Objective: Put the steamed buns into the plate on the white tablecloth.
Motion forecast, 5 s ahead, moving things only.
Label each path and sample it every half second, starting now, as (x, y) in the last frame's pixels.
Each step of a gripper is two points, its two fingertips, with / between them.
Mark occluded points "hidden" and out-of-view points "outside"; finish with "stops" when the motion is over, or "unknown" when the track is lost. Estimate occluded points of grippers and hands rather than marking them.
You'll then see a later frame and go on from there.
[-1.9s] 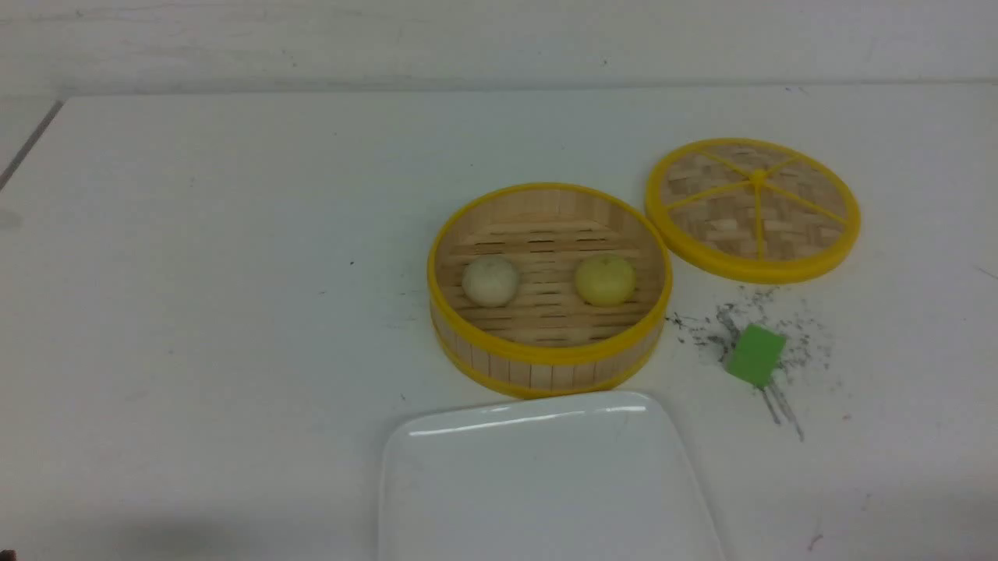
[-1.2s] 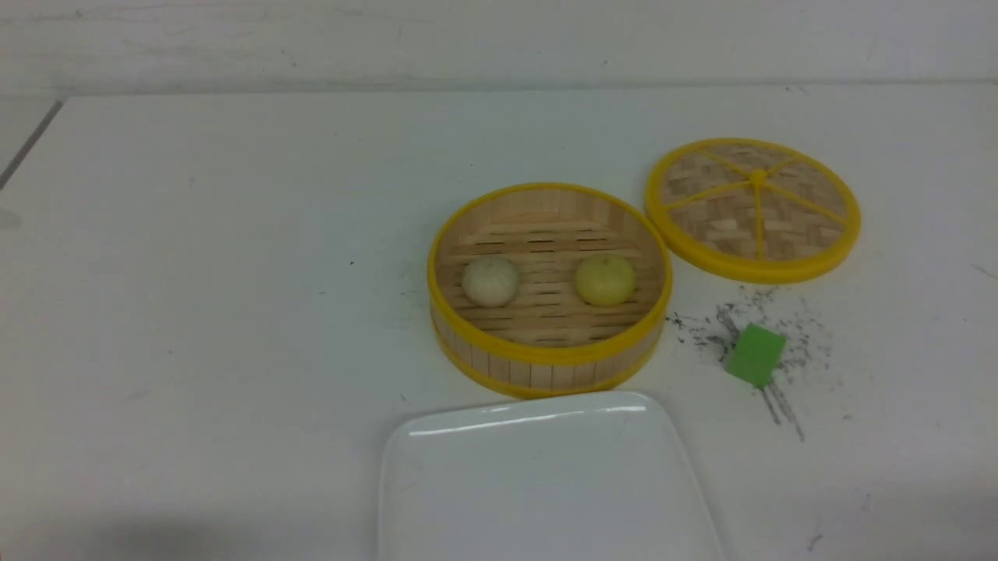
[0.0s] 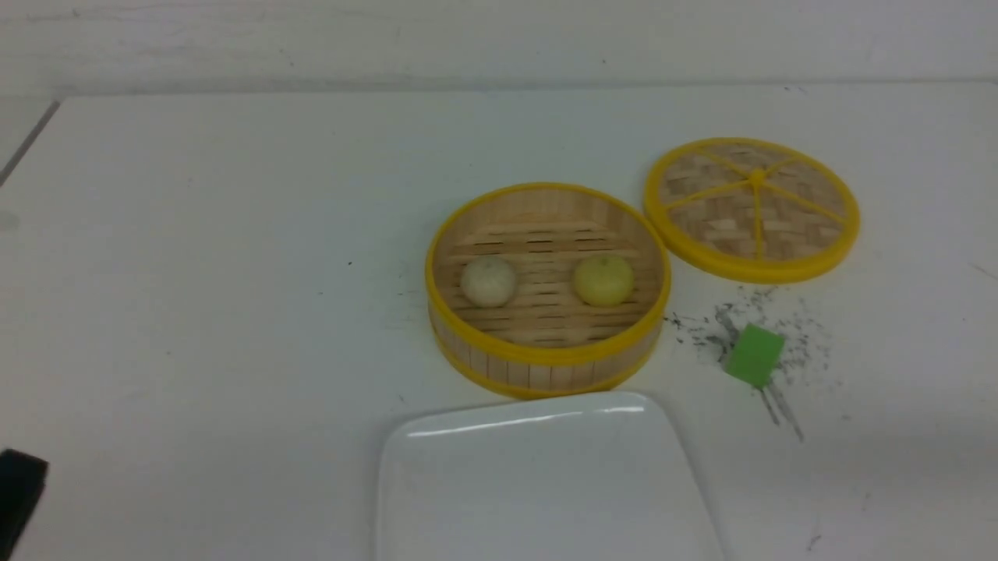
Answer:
yellow steamed bun: (605, 280) (604, 281) (604, 282) (610, 282) (636, 307) (611, 491) (612, 527) stops
white steamed bun: (490, 280) (490, 280) (490, 280) (490, 280) (490, 280) (490, 280) (490, 280) (490, 280) (479, 251) (466, 214) (459, 215)
robot's left gripper: (36, 490)/(38, 473) (111, 553)/(111, 552) (141, 541)/(156, 535) (126, 546)/(169, 530) (126, 536)/(169, 520) (128, 511)/(171, 496) (164, 509)/(191, 499) (332, 372)/(337, 371) (460, 259)/(508, 256) (483, 290)/(507, 290) (423, 156)/(426, 156)
robot's right gripper: outside (918, 381)/(922, 382) (628, 280)/(659, 270) (581, 262)/(600, 255) (607, 314)/(610, 313) (538, 497)/(585, 480) (822, 356)/(823, 355) (962, 488)/(962, 488) (961, 506)/(963, 504) stops

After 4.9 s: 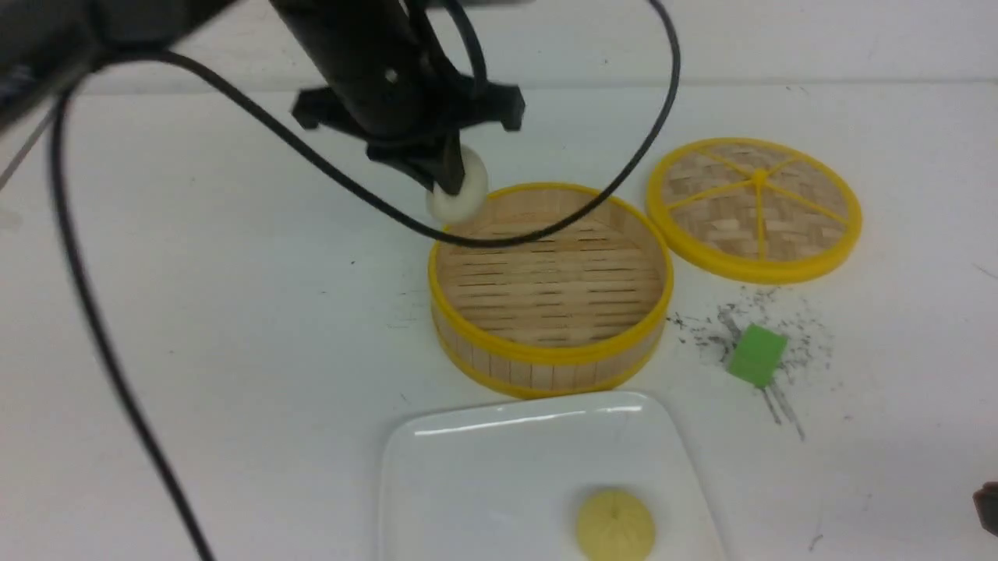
white steamed bun: (455, 184) (476, 341) (496, 499) stops
robot's left gripper: (452, 185)/(455, 185) (439, 434)/(444, 435) (473, 492)/(519, 501) (470, 433)/(502, 438) (474, 432)/(474, 432) (470, 428)/(470, 428) (468, 427)/(469, 427) (414, 415)/(416, 416) (128, 344)/(131, 345) (165, 437)/(168, 437) (223, 451)/(228, 452)
robot's right gripper: (961, 504)/(964, 501) (960, 504)/(964, 501) (984, 488)/(990, 484) outside outside outside outside outside outside stops

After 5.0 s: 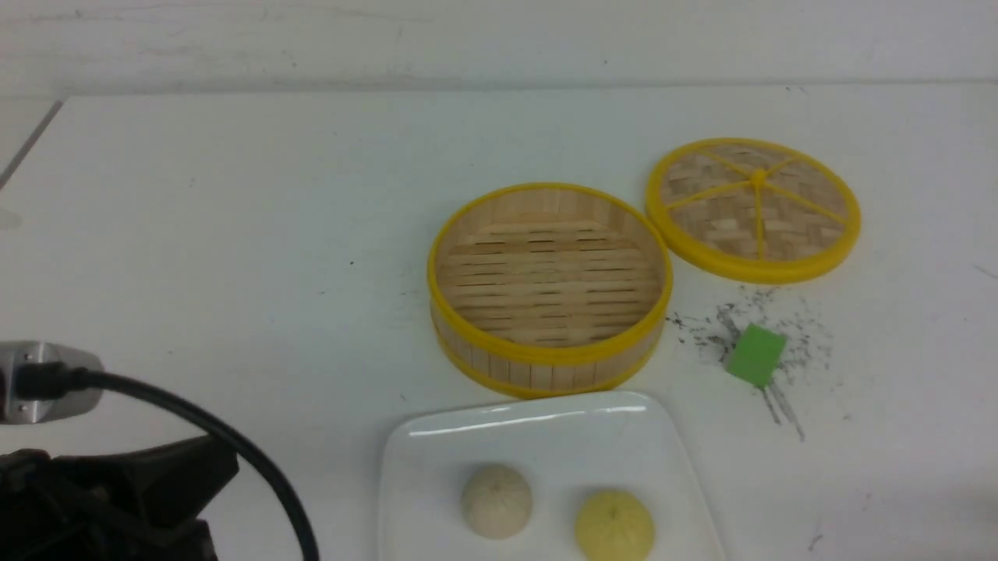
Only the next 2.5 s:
robot's left gripper: (223, 451)/(228, 452) (161, 490)/(167, 490) outside outside outside outside

